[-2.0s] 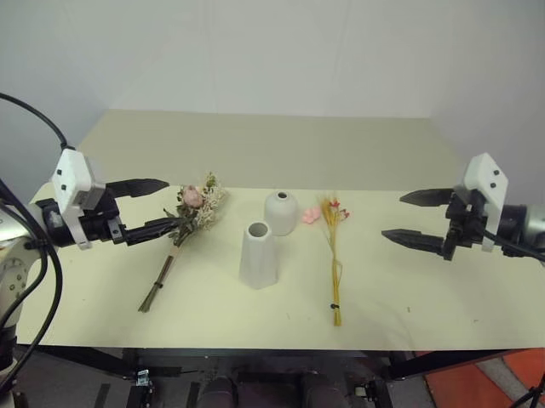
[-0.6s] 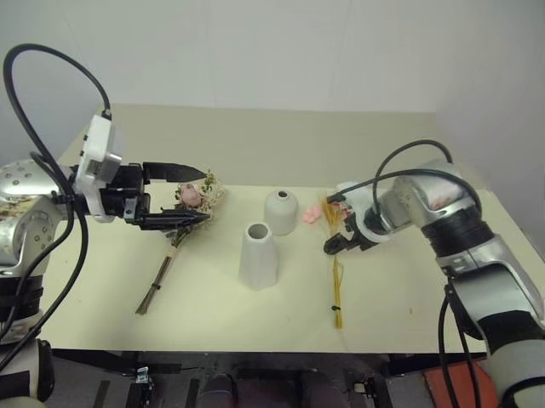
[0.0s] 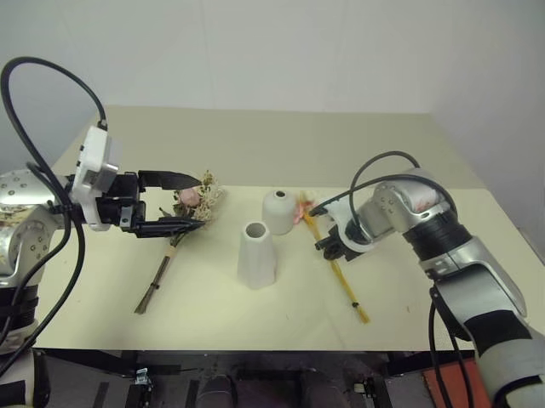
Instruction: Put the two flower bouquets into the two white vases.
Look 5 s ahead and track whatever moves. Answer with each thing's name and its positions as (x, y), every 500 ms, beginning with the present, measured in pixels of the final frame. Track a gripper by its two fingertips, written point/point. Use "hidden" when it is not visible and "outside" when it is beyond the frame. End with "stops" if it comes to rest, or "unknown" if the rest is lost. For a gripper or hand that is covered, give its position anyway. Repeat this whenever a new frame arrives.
yellow wheat bouquet with pink flowers: (325, 247) (351, 218) (369, 98) (315, 64) (295, 72) (296, 76) (302, 67) (301, 72) (301, 76) (300, 77) (294, 87)
left gripper: (202, 183)/(205, 224) (199, 182)/(203, 222) (204, 167)/(206, 206) (196, 170)/(204, 201) (193, 175)/(200, 206) (189, 173)/(198, 204) (188, 177)/(196, 207) stops
right gripper: (331, 252)/(325, 256) (356, 225)/(349, 228) (360, 139)/(355, 145) (306, 96)/(302, 101) (287, 115)/(284, 120) (287, 118)/(284, 123) (289, 106)/(285, 111) (290, 115)/(286, 119) (291, 117)/(287, 121) (290, 119)/(286, 124) (286, 128)/(282, 132)

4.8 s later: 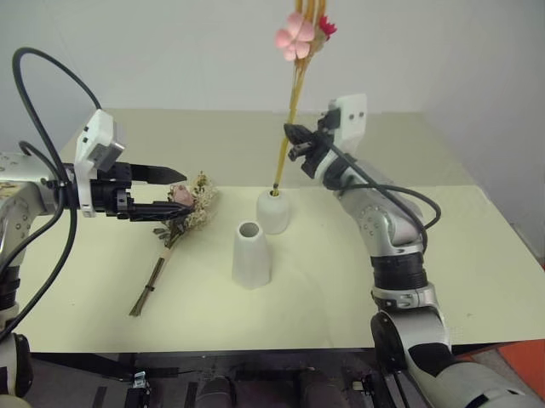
yellow wheat bouquet with pink flowers: (296, 81) (290, 95) (292, 89) (287, 100) (283, 104) (286, 100) (287, 98) (278, 131) (271, 135) stops
left gripper: (187, 178)/(195, 209) (186, 178)/(193, 210) (185, 181)/(193, 212) (184, 183)/(192, 213) (183, 181)/(191, 212) (183, 181)/(191, 212) (183, 181)/(191, 212) (183, 181)/(191, 212) (159, 198)/(174, 224) (156, 221)/(175, 242) (160, 248)/(181, 258)
right gripper: (288, 124)/(284, 128) (284, 134)/(279, 139) (284, 129)/(280, 134) (282, 141)/(278, 145) (281, 144)/(276, 148) (283, 140)/(278, 143) (283, 137)/(278, 140) (277, 156)/(272, 160) (316, 165)/(299, 185) (335, 172)/(318, 203) (338, 173)/(323, 207)

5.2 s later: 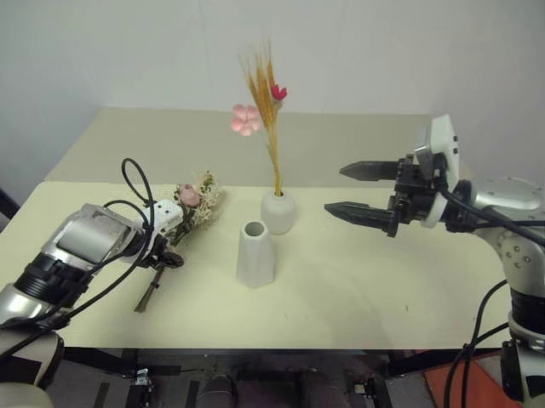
rose bouquet with white sprigs: (181, 231) (166, 202) (135, 58) (227, 59) (263, 84) (268, 87) (268, 89) (273, 112) (274, 121) (272, 130) (270, 151)
left gripper: (160, 258)/(181, 263) (152, 231)/(160, 234) (155, 83)/(163, 89) (242, 110)/(247, 116) (269, 154)/(273, 160) (274, 160)/(277, 167) (274, 161)/(278, 168) (276, 180)/(279, 186) (274, 190)/(277, 196) (268, 190)/(273, 201) (224, 192)/(234, 216)
right gripper: (339, 172)/(324, 207) (343, 175)/(328, 211) (351, 190)/(337, 223) (362, 196)/(344, 227) (367, 195)/(347, 227) (368, 191)/(347, 223) (365, 188)/(345, 219) stops

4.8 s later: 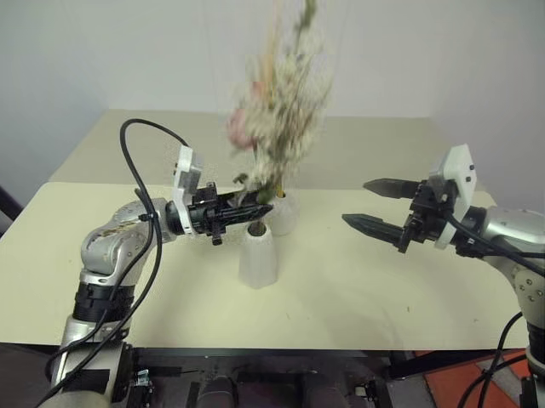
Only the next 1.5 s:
rose bouquet with white sprigs: (274, 141) (265, 167) (261, 171) (261, 171)
left gripper: (265, 189)/(273, 207) (162, 197)/(175, 229) (125, 187)/(141, 227) (144, 190)/(158, 229)
right gripper: (362, 185)/(341, 216) (364, 191)/(345, 222) (385, 196)/(365, 224) (412, 212)/(393, 243)

